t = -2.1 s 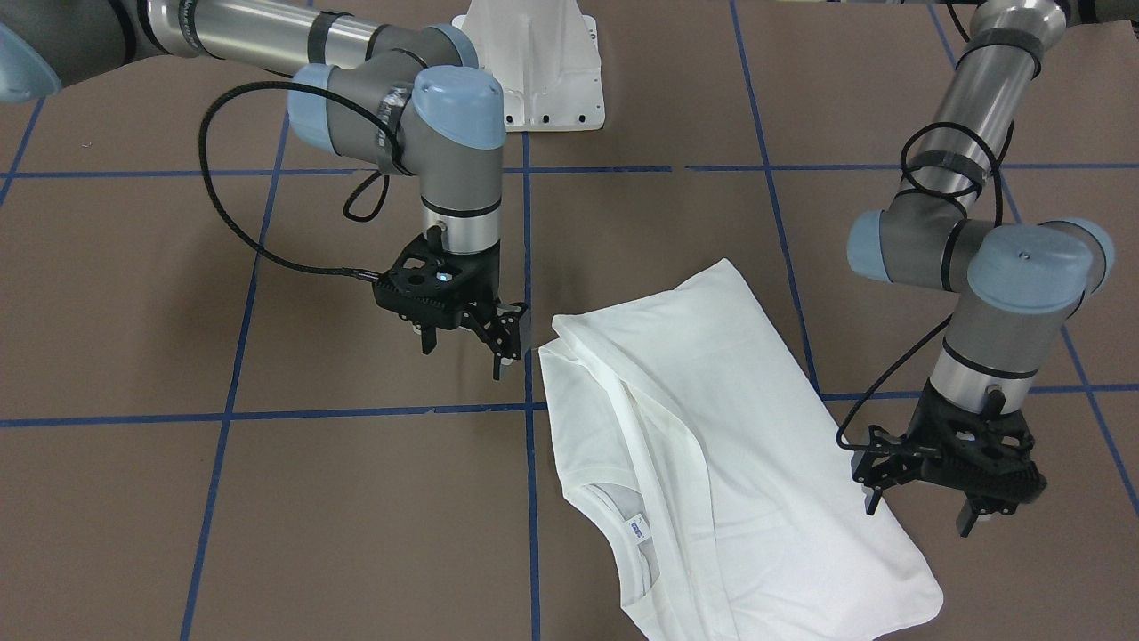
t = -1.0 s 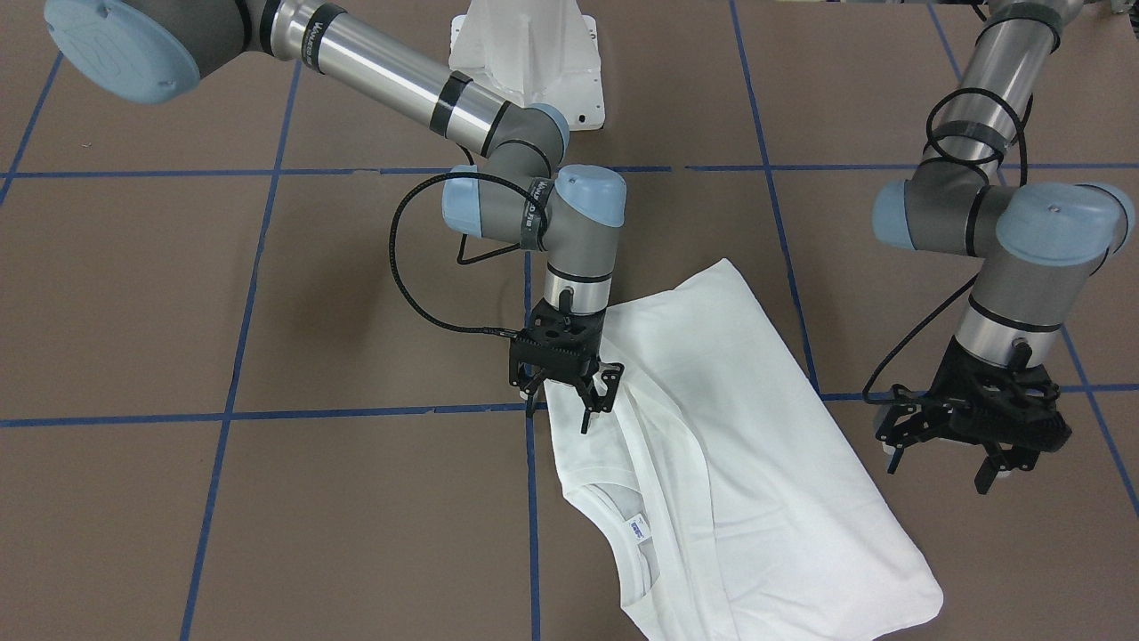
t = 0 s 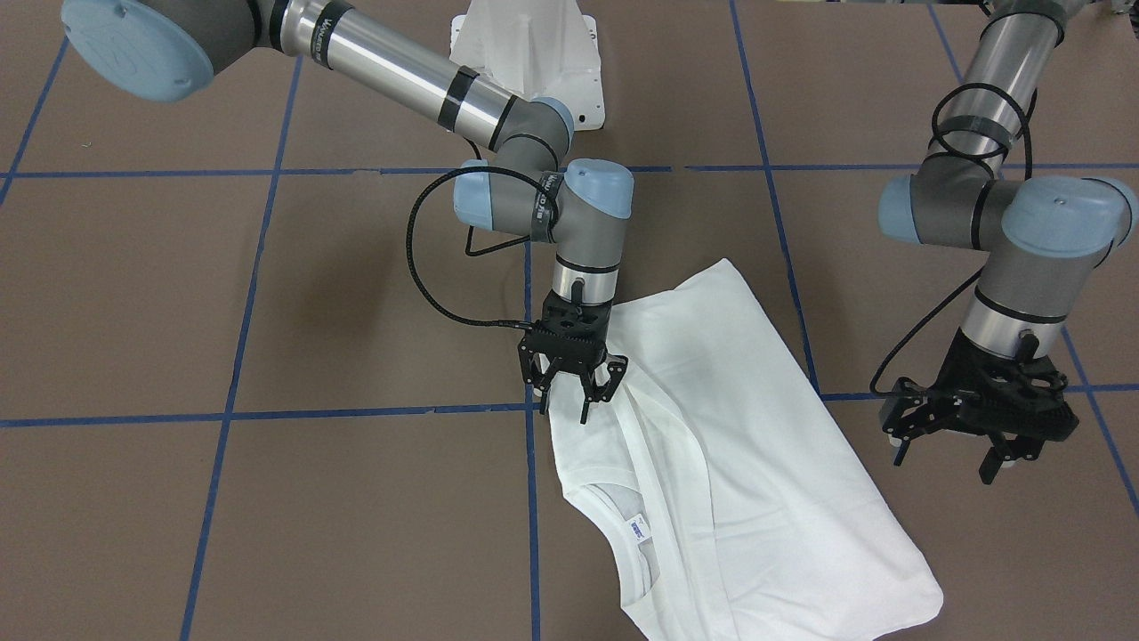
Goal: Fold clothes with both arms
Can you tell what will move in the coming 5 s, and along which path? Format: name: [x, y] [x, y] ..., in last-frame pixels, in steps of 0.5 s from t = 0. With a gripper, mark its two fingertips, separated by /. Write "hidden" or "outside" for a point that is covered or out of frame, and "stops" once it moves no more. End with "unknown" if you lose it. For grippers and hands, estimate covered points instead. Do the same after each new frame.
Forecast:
white T-shirt: [726, 477] [726, 477] [725, 477] [656, 446] [588, 415] [559, 396] [553, 390] stops
robot's left gripper: [980, 479]/[898, 462] [980, 479]/[898, 461] [980, 479]/[897, 461] [976, 477]/[893, 459] [970, 476]/[888, 457] [965, 474]/[883, 455] [964, 474]/[882, 454] [964, 472]/[882, 453] [968, 461]/[887, 443] stops
robot's right gripper: [582, 421]/[544, 412] [571, 421]/[552, 416] [570, 417]/[569, 416] [534, 397]/[533, 397] [452, 317]/[451, 317] [436, 268]/[432, 268] [473, 278]/[424, 275] [546, 323]/[495, 321] [549, 340]/[516, 342] [526, 335]/[526, 335] [480, 318]/[480, 318]

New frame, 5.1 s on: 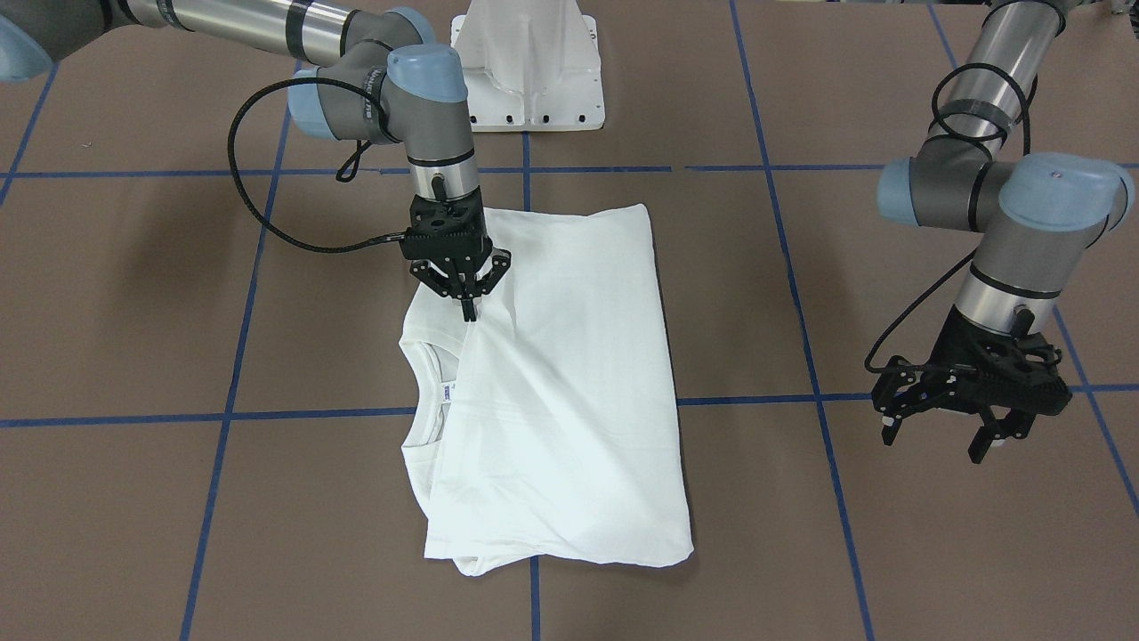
robot's left gripper: [969, 459]/[888, 441] [965, 457]/[885, 440] [902, 422]/[828, 398] [737, 329]/[678, 312] [671, 276]/[619, 264] [650, 239]/[608, 231] [656, 236]/[614, 229] [652, 230]/[615, 224] [645, 225]/[613, 220] [624, 219]/[623, 218] [621, 213]/[620, 213]
robot's right gripper: [472, 319]/[471, 319] [461, 336]/[444, 336] [463, 308]/[400, 312] [417, 265]/[353, 272] [397, 260]/[336, 269] [397, 261]/[336, 269] [400, 261]/[339, 270] [401, 260]/[340, 269] [401, 260]/[340, 269] [403, 261]/[344, 265] [452, 248]/[401, 235]

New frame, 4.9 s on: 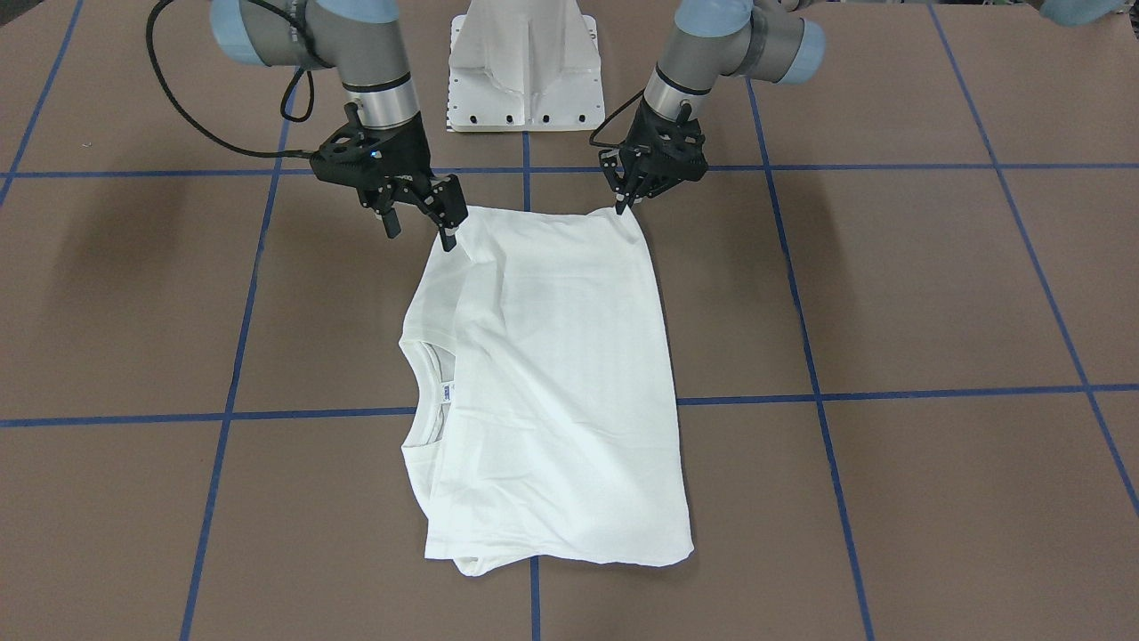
white T-shirt: [550, 390] [550, 390] [550, 390] [550, 390] [550, 390] [550, 390] [550, 390] [547, 361] [544, 324] [540, 287] [547, 308]
robot's left gripper: [621, 213]/[620, 213] [620, 211]/[619, 211] [619, 210]/[618, 210] [620, 211]/[618, 210] [620, 211]/[618, 210] [620, 211]/[618, 210] [619, 211]/[618, 210] [616, 192]/[614, 191] [626, 101]/[625, 101] [629, 119]/[627, 119] [666, 224]/[664, 224]
robot's right gripper: [446, 251]/[394, 239] [475, 242]/[428, 226] [477, 240]/[431, 224] [478, 236]/[433, 222] [476, 238]/[433, 224] [474, 240]/[440, 229] [460, 238]/[455, 237] [458, 222]/[453, 221] [434, 130]/[429, 129] [437, 143]/[431, 142] [461, 229]/[454, 227]

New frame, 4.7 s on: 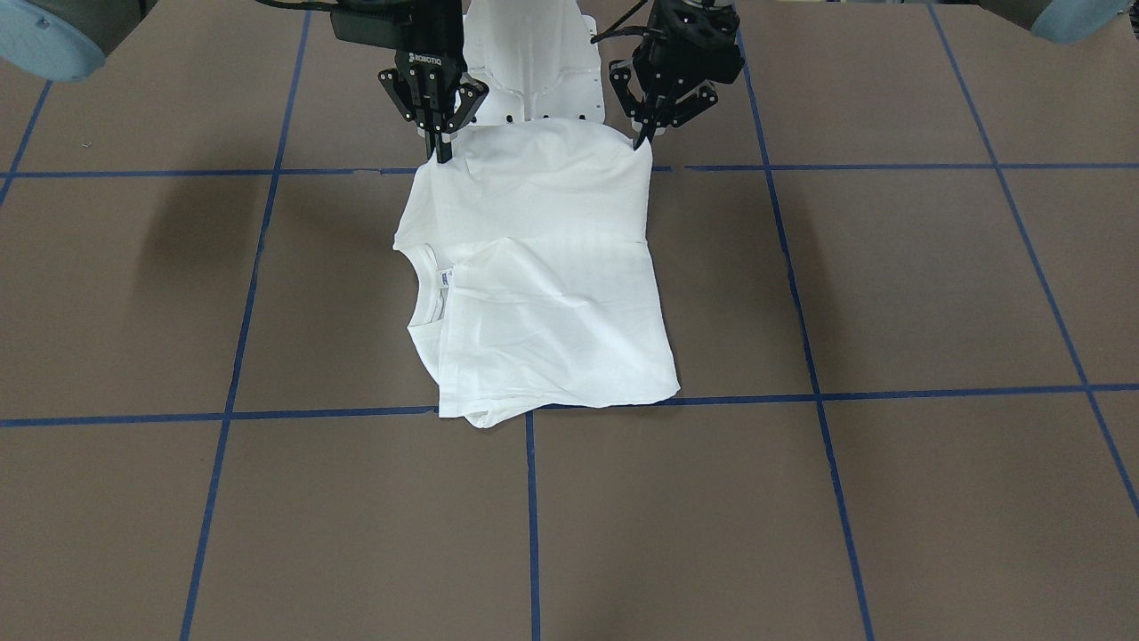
white T-shirt: [539, 274] [550, 325] [555, 341] [558, 352] [561, 362] [561, 371] stops
robot's left gripper: [641, 151]/[639, 150] [671, 264]/[669, 264] [671, 380]/[669, 380] [679, 409]/[677, 409] [727, 418]/[685, 408] [775, 422]/[703, 403] [785, 410]/[714, 391] [795, 378]/[724, 357] [923, 268]/[845, 242] outside/[1092, 194] outside
robot's right gripper: [444, 163]/[437, 161] [464, 263]/[458, 261] [485, 336]/[479, 334] [490, 367]/[467, 357] [529, 357]/[467, 335] [539, 365]/[479, 343] [475, 436]/[412, 410] [423, 470]/[350, 450] [240, 389]/[144, 384] outside outside

